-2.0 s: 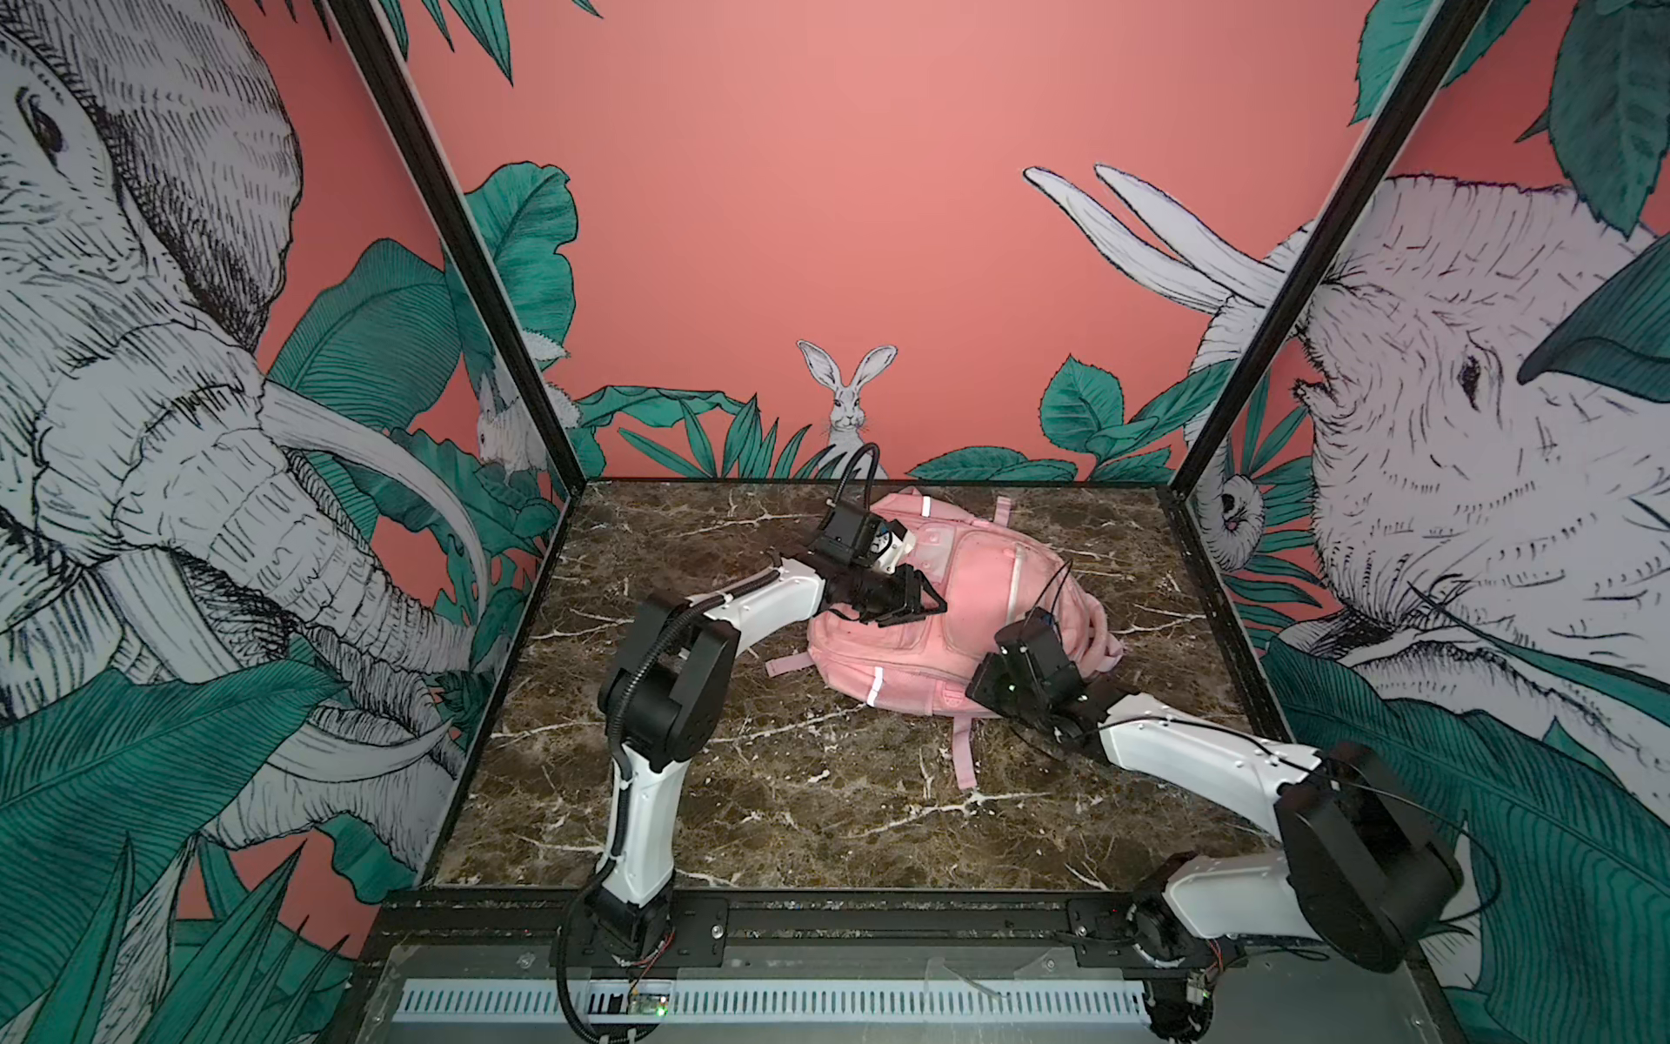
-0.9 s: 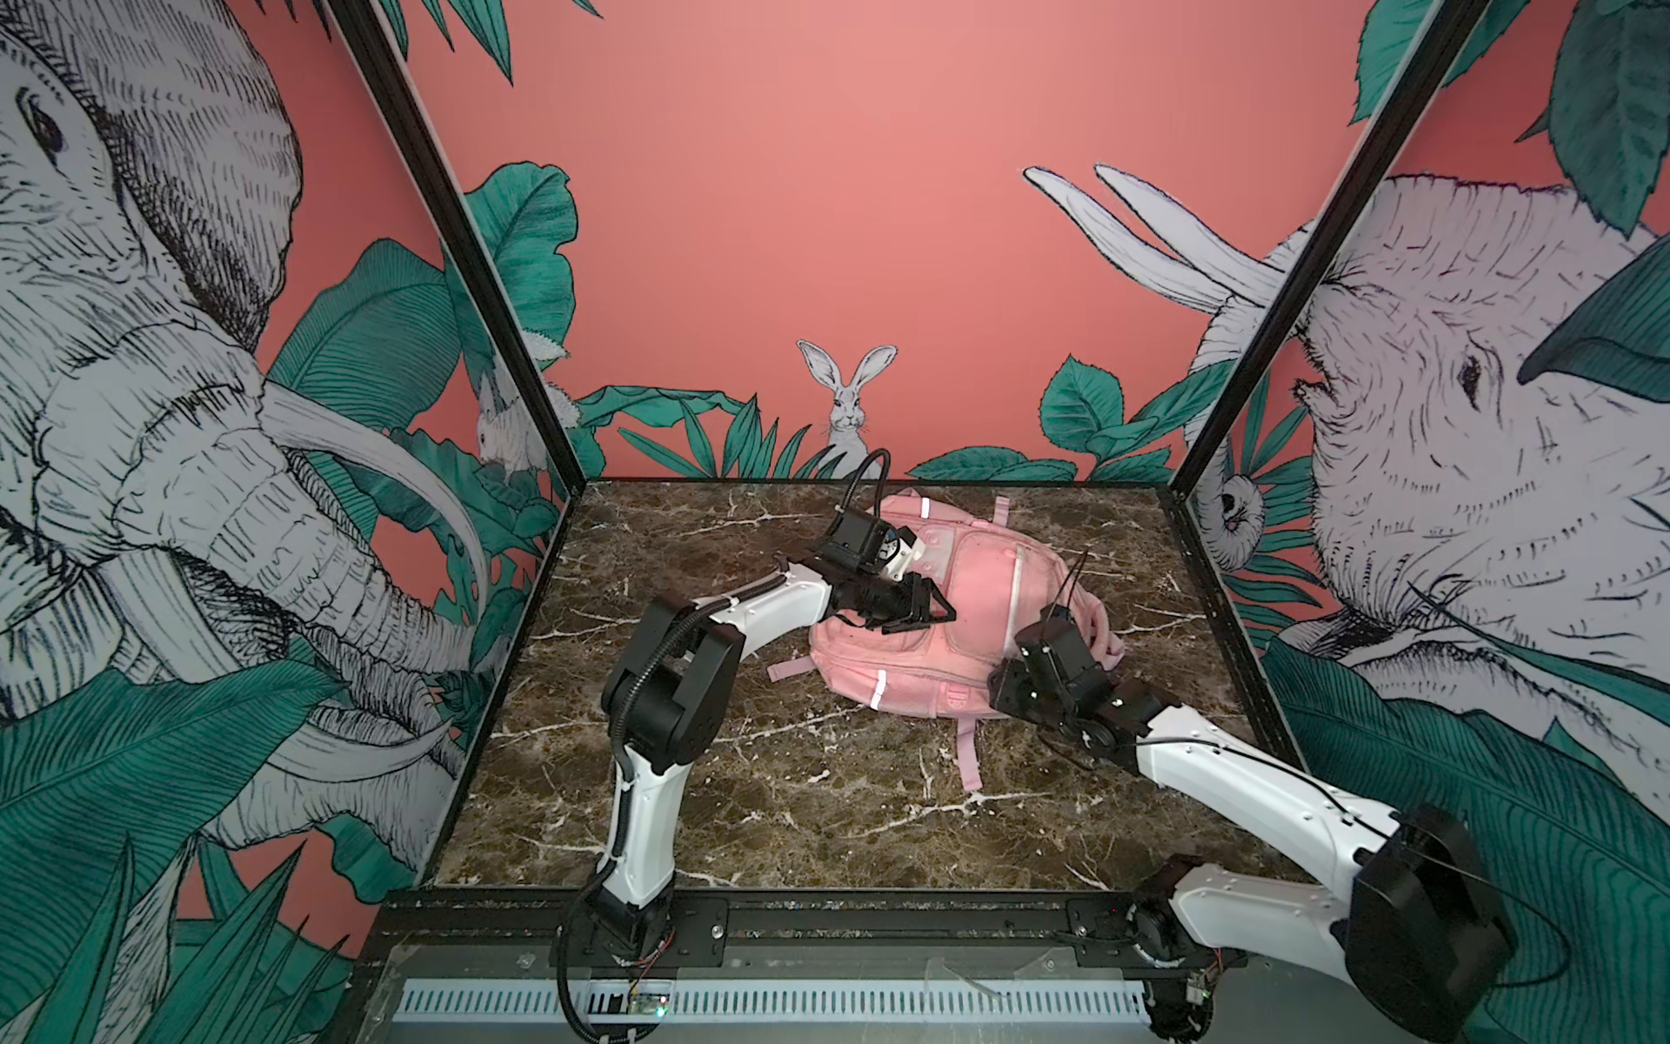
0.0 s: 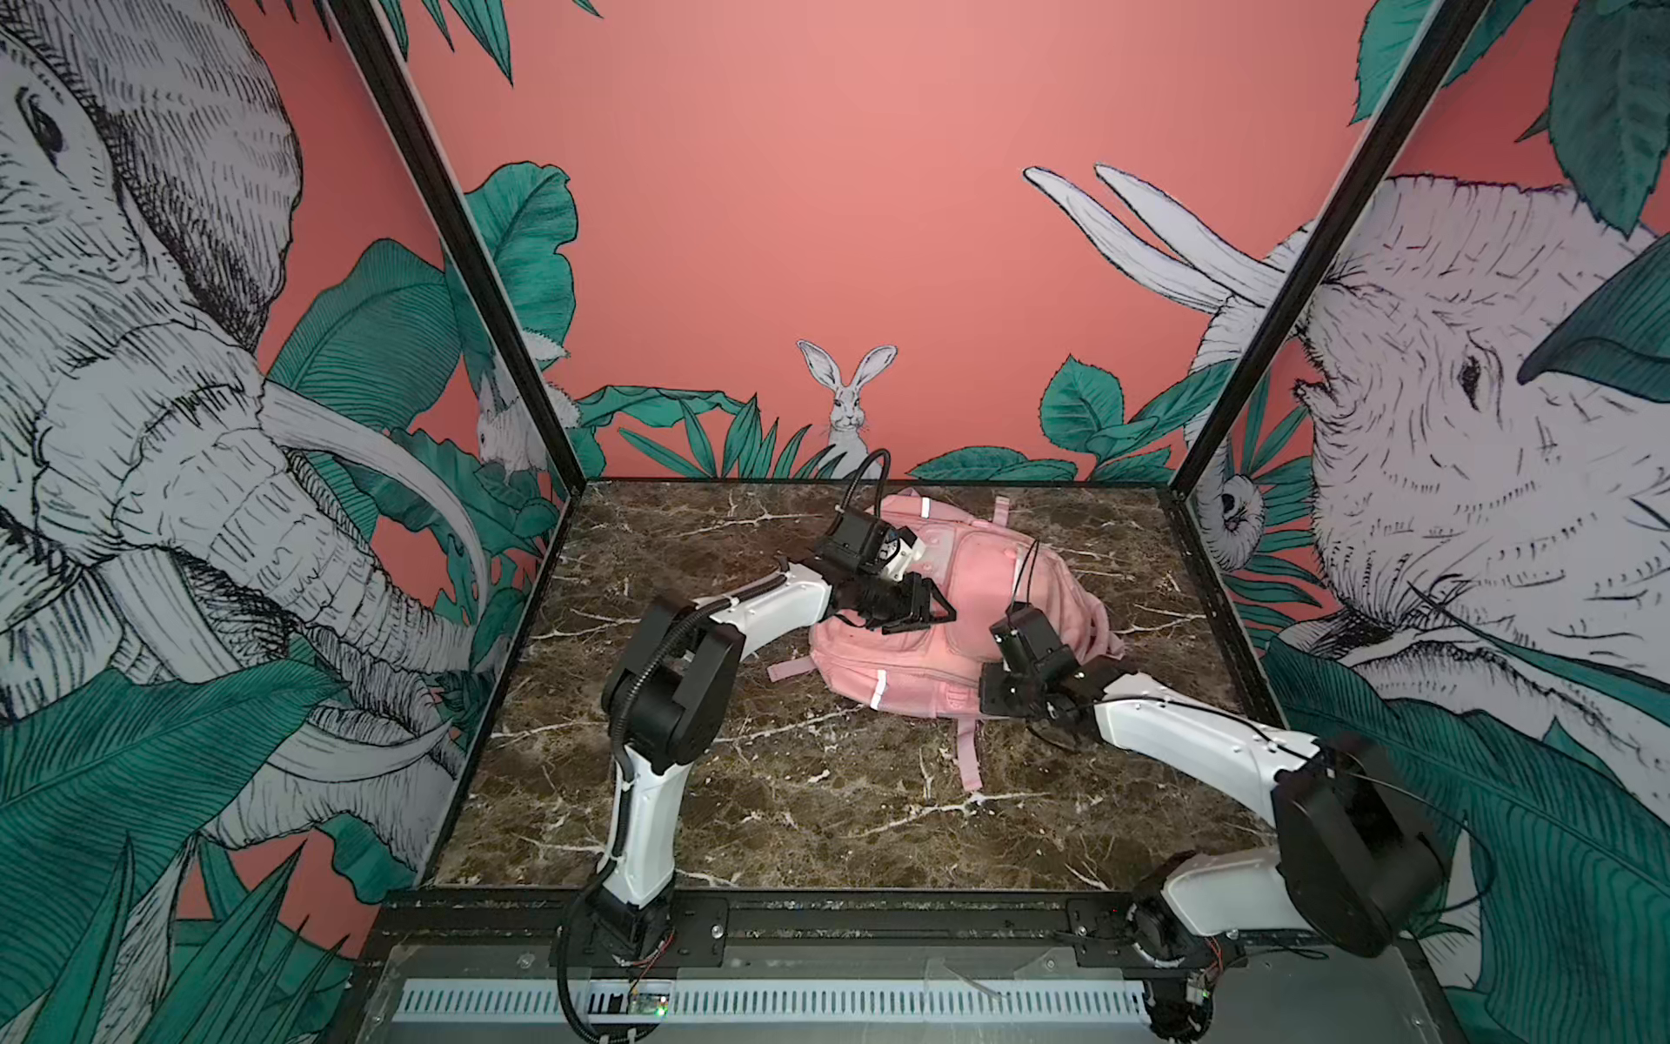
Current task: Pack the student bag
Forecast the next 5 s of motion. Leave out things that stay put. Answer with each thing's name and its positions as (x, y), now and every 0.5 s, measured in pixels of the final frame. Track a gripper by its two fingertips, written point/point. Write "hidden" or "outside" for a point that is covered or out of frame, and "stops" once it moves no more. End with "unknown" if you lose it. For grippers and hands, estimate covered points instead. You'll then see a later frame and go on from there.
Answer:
pink backpack: (958, 613) (959, 619) (960, 624) (960, 624) (960, 624) (947, 616) (934, 607) (921, 598) (912, 599) stops
robot's left gripper: (937, 624)/(960, 618) (935, 628)/(961, 621) (946, 647)/(972, 643) (944, 644)/(974, 645) (961, 659)/(982, 655) (935, 644)/(936, 644) (900, 632)/(900, 632) (882, 607)/(883, 607) (864, 577)/(867, 576) (819, 563)/(845, 553) (865, 634)/(895, 627)
robot's right gripper: (988, 687)/(999, 688) (992, 686)/(994, 686) (997, 692)/(999, 692) (994, 692)/(997, 692) (994, 692)/(997, 692) (989, 694)/(992, 694) (992, 689)/(994, 689) (980, 674)/(982, 674) (926, 672)/(928, 672) (897, 689)/(899, 689) (902, 694)/(904, 693)

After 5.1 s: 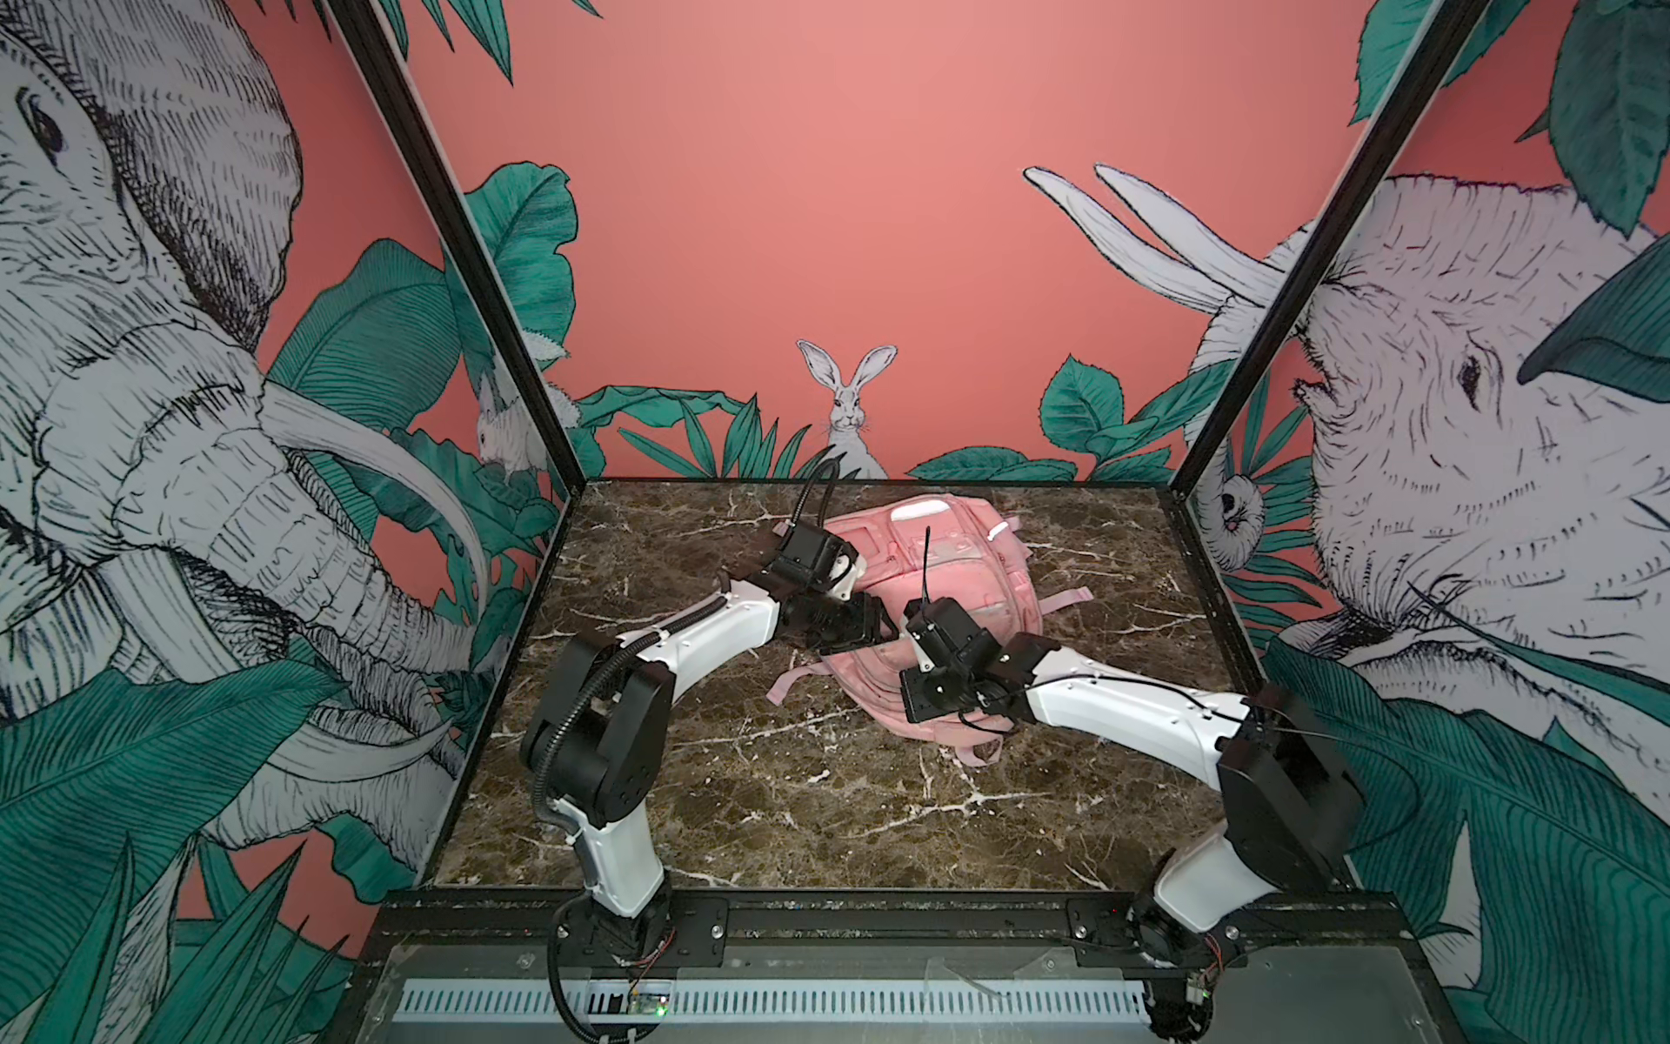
robot's left gripper: (868, 642)/(898, 634) (878, 646)/(896, 640) (868, 636)/(871, 635) (845, 610)/(848, 609) (837, 566)/(863, 555) (858, 628)/(886, 616) (884, 636)/(905, 625) (887, 624)/(889, 623) (884, 623)/(886, 622) (884, 624)/(886, 622) (905, 650)/(912, 647)
robot's right gripper: (907, 696)/(909, 695) (908, 694)/(910, 694) (948, 679)/(951, 679) (969, 675)/(972, 674) (930, 690)/(932, 689) (926, 685)/(928, 684) (928, 687)/(929, 686) (961, 682)/(963, 682) (990, 666)/(992, 666) (987, 654)/(989, 654) (979, 631)/(994, 633)

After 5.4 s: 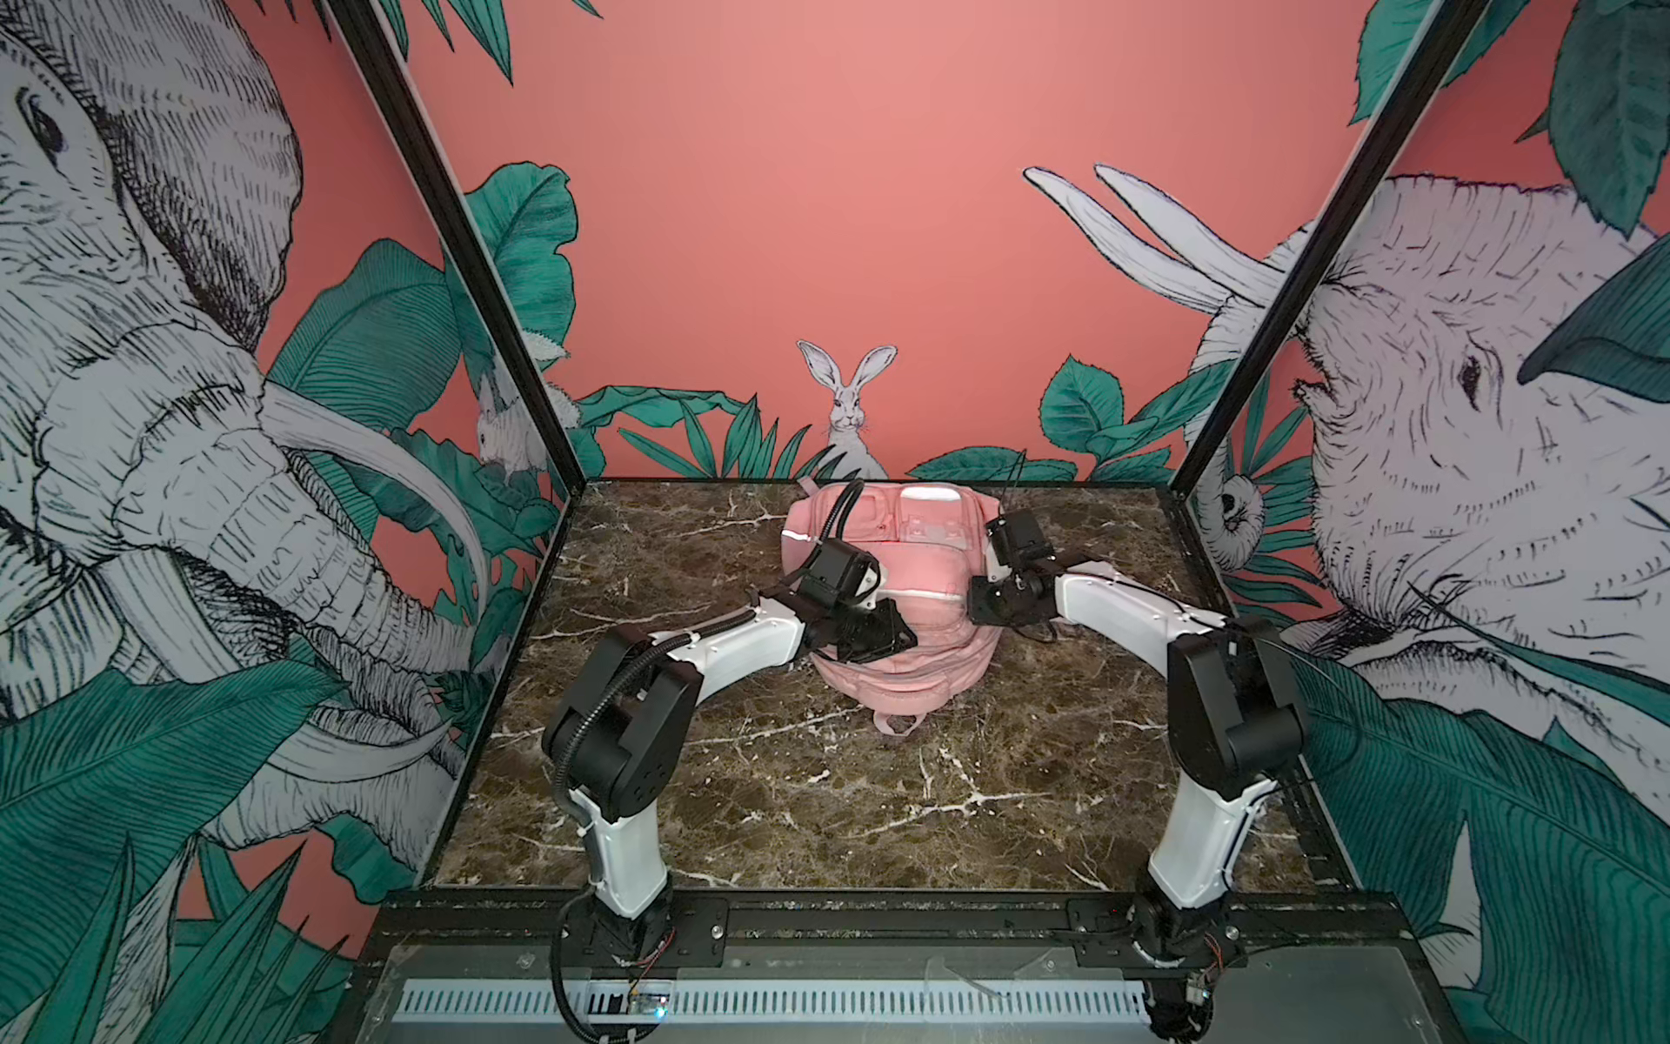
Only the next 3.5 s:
robot's left gripper: (909, 646)/(919, 642) (904, 623)/(937, 617) (795, 587)/(844, 572) (713, 593)/(772, 583) (645, 616)/(710, 612) (640, 624)/(702, 625) (664, 617)/(722, 625) (665, 616)/(724, 625)
robot's right gripper: (967, 610)/(987, 611) (980, 617)/(1018, 619) (1053, 608)/(1117, 621) (1084, 628)/(1149, 647) (1087, 627)/(1154, 639) (1090, 637)/(1157, 644) (1077, 629)/(1141, 631) (1065, 627)/(1128, 626)

